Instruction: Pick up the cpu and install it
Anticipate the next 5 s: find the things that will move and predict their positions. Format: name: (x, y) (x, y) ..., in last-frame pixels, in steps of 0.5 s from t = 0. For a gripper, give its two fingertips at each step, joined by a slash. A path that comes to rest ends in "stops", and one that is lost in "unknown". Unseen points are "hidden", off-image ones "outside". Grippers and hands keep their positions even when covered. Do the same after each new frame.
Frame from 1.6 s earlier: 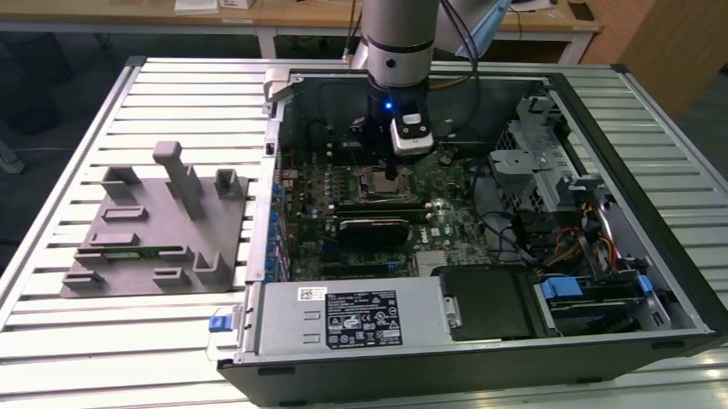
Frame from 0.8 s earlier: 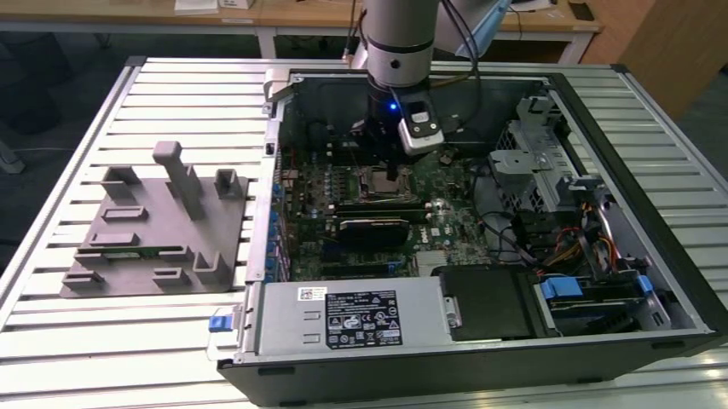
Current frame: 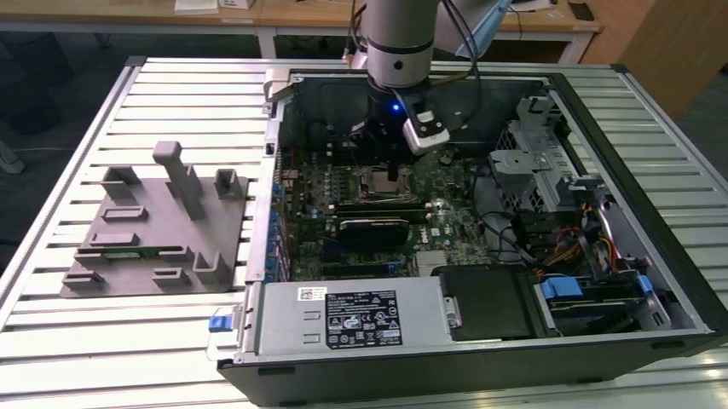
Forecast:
gripper: (393, 177)/(393, 177) (393, 178)/(393, 178) (393, 178)/(393, 178) (387, 178)/(387, 178) (385, 179)/(385, 178) (385, 179)/(385, 179) (385, 180)/(384, 180) (380, 180)/(380, 180) (377, 181)/(377, 181) (373, 182)/(372, 182) (369, 183)/(369, 183)

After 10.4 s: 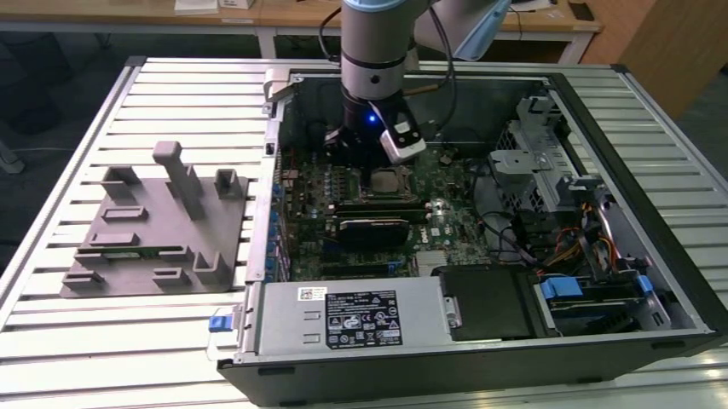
gripper: (365, 182)/(365, 182) (366, 178)/(366, 178) (367, 172)/(367, 172) (368, 172)/(367, 172) (372, 172)/(371, 172) (378, 173)/(378, 173) (386, 173)/(385, 173) stops

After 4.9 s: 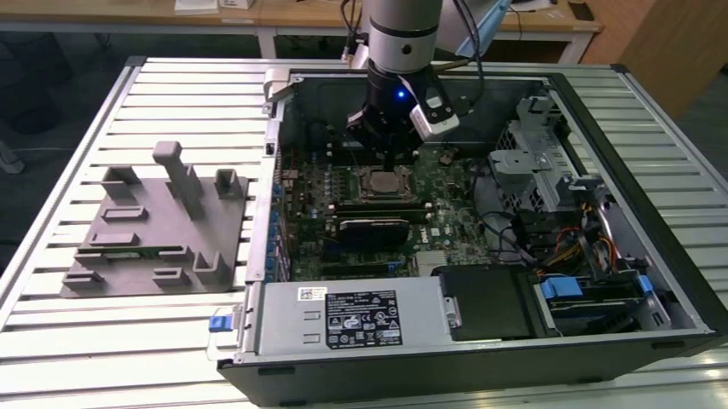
metal CPU socket lever: (377, 158) (375, 157) (374, 157) (370, 155) (364, 153) (359, 151) (356, 151) (353, 151) stops
gripper: (388, 168)/(388, 168) (388, 168)/(388, 168) (385, 168)/(385, 168) (377, 168)/(377, 168) (369, 169)/(369, 169) (360, 169)/(359, 169) (351, 169)/(351, 169) (346, 167)/(346, 167) (345, 165)/(345, 165) stops

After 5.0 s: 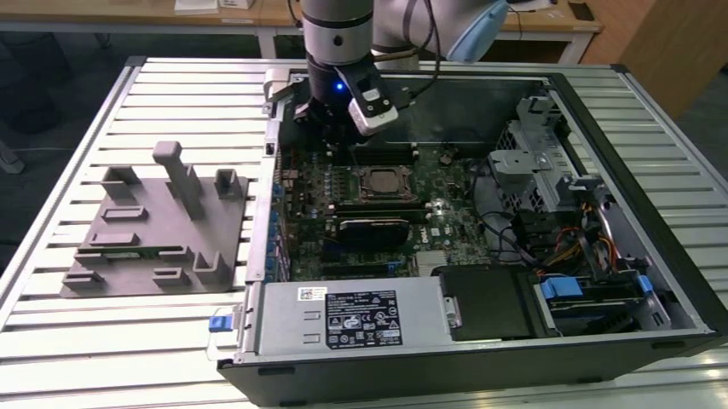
metal CPU socket lever: (349, 151) (348, 151) (348, 152) (347, 152) (347, 152) (347, 152) (350, 151) (358, 153) (374, 158) stops
gripper: (345, 160)/(344, 160) (342, 156)/(342, 156) (339, 153)/(339, 153) (338, 147)/(338, 147) (338, 142)/(338, 142) (338, 141)/(338, 141) (341, 141)/(341, 141) (351, 141)/(350, 141) (360, 141)/(360, 141) stops

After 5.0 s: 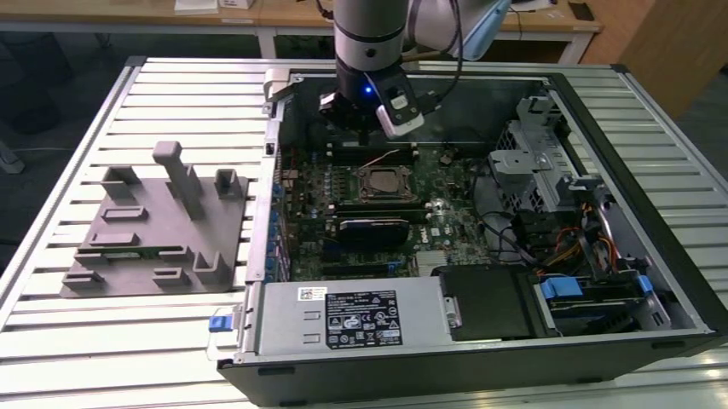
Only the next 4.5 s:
gripper: (364, 141)/(363, 141) (369, 143)/(368, 143) (372, 145)/(372, 145) (374, 148)/(373, 148) (376, 151)/(375, 151) (377, 154)/(377, 154) (381, 156)/(381, 156) stops

